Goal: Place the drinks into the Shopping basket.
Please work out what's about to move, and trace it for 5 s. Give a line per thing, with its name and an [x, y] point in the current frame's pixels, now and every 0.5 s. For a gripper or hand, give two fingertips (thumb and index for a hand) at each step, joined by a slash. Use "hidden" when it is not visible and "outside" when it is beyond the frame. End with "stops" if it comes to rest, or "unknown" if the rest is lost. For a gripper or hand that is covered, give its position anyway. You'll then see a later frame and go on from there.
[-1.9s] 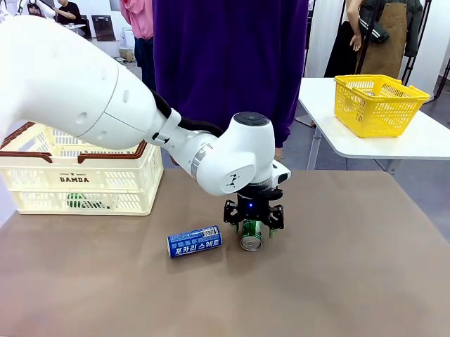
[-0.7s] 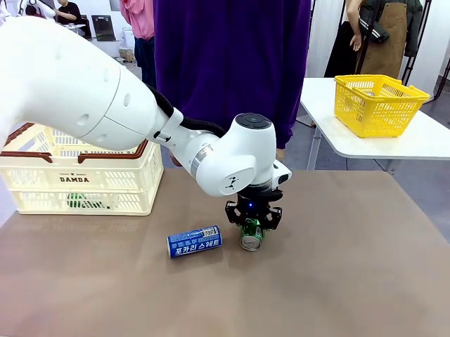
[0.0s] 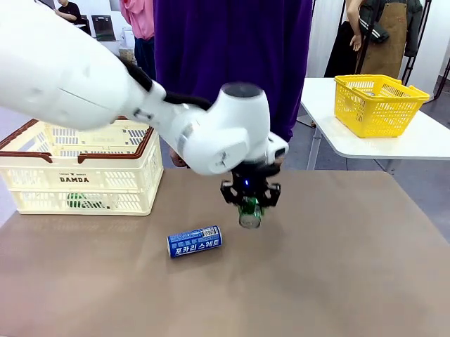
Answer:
green soda can: [250, 209] [216, 180] [197, 150] [177, 128] [147, 134] [117, 140] [119, 152] [120, 166] [121, 177] [123, 183] [124, 189]
robot's left gripper: [261, 207]/[240, 205] [234, 182]/[209, 183] [241, 190]/[217, 190] [179, 115]/[158, 123] [127, 121]/[108, 128] [131, 147]/[113, 151] [133, 158]/[115, 161] [136, 173]/[119, 176] [134, 176]/[117, 178] [135, 175]/[115, 177] [138, 168]/[109, 172]

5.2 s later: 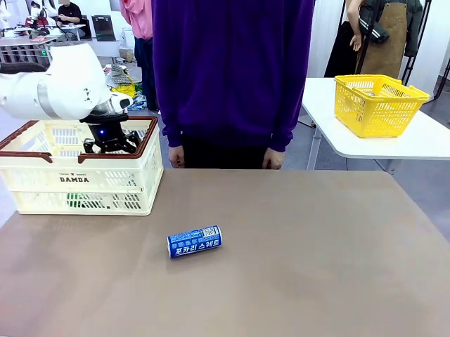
robot's left gripper: [136, 163]/[107, 167] [120, 106]/[90, 117] [79, 54]/[73, 95] outside/[15, 132] outside/[18, 156] outside/[16, 155] outside/[15, 155] outside/[21, 152] [110, 141]/[109, 172] [198, 200]/[164, 205] [208, 221]/[171, 217]

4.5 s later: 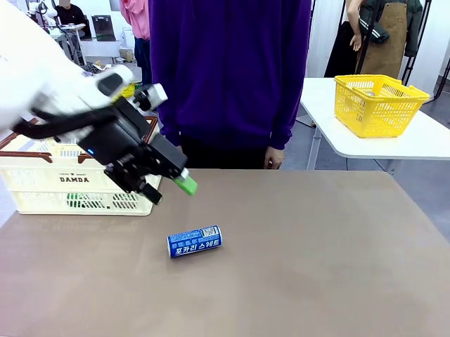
robot's left gripper: [198, 200]/[164, 205] [208, 221]/[171, 217] [208, 216]/[173, 214] [211, 219]/[177, 212] [212, 227]/[197, 202] [209, 243]/[210, 213] [208, 239]/[205, 211] [196, 248]/[194, 222] [201, 257]/[203, 233] [200, 256]/[201, 233] [201, 252]/[202, 239]

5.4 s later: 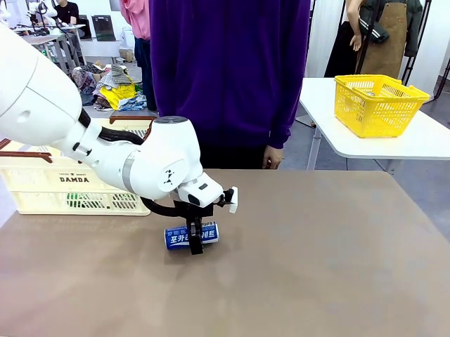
blue Pocari Sweat can: [191, 236] [190, 214] [188, 193] [186, 171] [154, 137] [103, 118] [74, 136] [80, 140] [84, 146] [86, 154] [90, 164]
hand on the left: outside outside outside outside [217, 168]/[211, 171] [213, 167]/[207, 171] [210, 167]/[205, 171] [206, 167]/[200, 170] [202, 167]/[196, 170] [199, 166]/[193, 168] [197, 166]/[191, 168]
hand on the right: [263, 167]/[271, 169] [267, 162]/[273, 164] [271, 156]/[274, 159] [275, 151]/[276, 154] [324, 94]/[332, 95] [362, 94]/[372, 95] [368, 94]/[378, 97] [368, 95]/[376, 97] stops
robot's left gripper: [201, 253]/[201, 243] [202, 236]/[203, 228] [192, 189]/[194, 180] [196, 195]/[197, 187] [165, 145]/[165, 138] [107, 133]/[109, 127] [85, 153]/[85, 147] [100, 158]/[99, 152] [99, 161]/[100, 155] [96, 173]/[99, 166] [97, 179]/[100, 173]

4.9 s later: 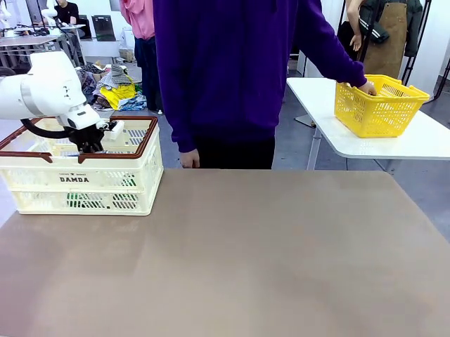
blue Pocari Sweat can: [89, 161] [98, 175] [101, 183] [103, 187] stops
blue Pocari Sweat can: [367, 110] [367, 110] [367, 110] [367, 110] [367, 110] [367, 110] [367, 110] [365, 102] [363, 94] [289, 158] [251, 197]
hand on the left: [198, 166]/[191, 168] [197, 166]/[191, 168] [197, 166]/[190, 169] [196, 166]/[190, 169] [198, 166]/[191, 169] [204, 167]/[198, 171] [204, 167]/[198, 171] [198, 167]/[192, 170] [191, 166]/[186, 169] [184, 162]/[180, 166] [180, 157]/[177, 163]
hand on the right: [368, 95]/[375, 98] [367, 95]/[374, 99] [324, 122]/[328, 127] [289, 144]/[291, 149] [329, 114]/[339, 117] [378, 71]/[387, 75] [366, 95]/[375, 99] [360, 90]/[374, 93] [354, 85]/[374, 86] [281, 142]/[293, 153] [244, 176]/[250, 193]
robot's left gripper: [97, 178]/[100, 172] [95, 178]/[102, 169] [93, 175]/[102, 161] [89, 155]/[98, 141] [47, 124]/[62, 114] [30, 137]/[50, 127] [34, 134]/[52, 125] [9, 122]/[25, 139] [37, 125]/[35, 157] [34, 116]/[39, 153] [35, 119]/[39, 155]

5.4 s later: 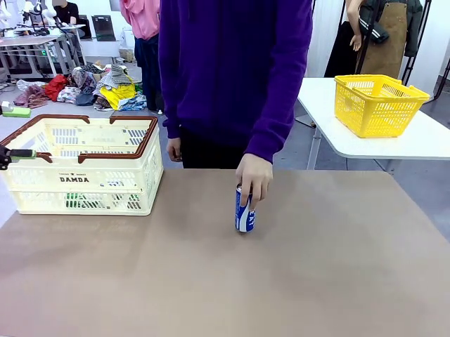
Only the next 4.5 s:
hand on the left: [178, 155]/[176, 161] [177, 155]/[175, 161] [176, 156]/[174, 161] [181, 159]/[178, 164] [186, 163]/[181, 168] [194, 160]/[190, 165] [197, 160]/[193, 165] [197, 160]/[194, 164] [193, 160]/[190, 165] [190, 160]/[186, 165]
hand on the right: [238, 186]/[243, 206] [240, 187]/[247, 207] [237, 191]/[243, 213] [263, 177]/[268, 188] [289, 163]/[293, 164] [284, 164]/[287, 168] [274, 164]/[279, 168] [275, 164]/[280, 167] [272, 164]/[277, 168] [268, 164]/[274, 168]
robot's left gripper: [33, 117]/[37, 154] [33, 117]/[37, 153] [33, 117]/[37, 153] [83, 89]/[70, 122] [160, 108]/[133, 133] [107, 97]/[83, 124] [224, 149]/[185, 157] [236, 155]/[197, 158] [247, 177]/[208, 178] [264, 197]/[228, 194]

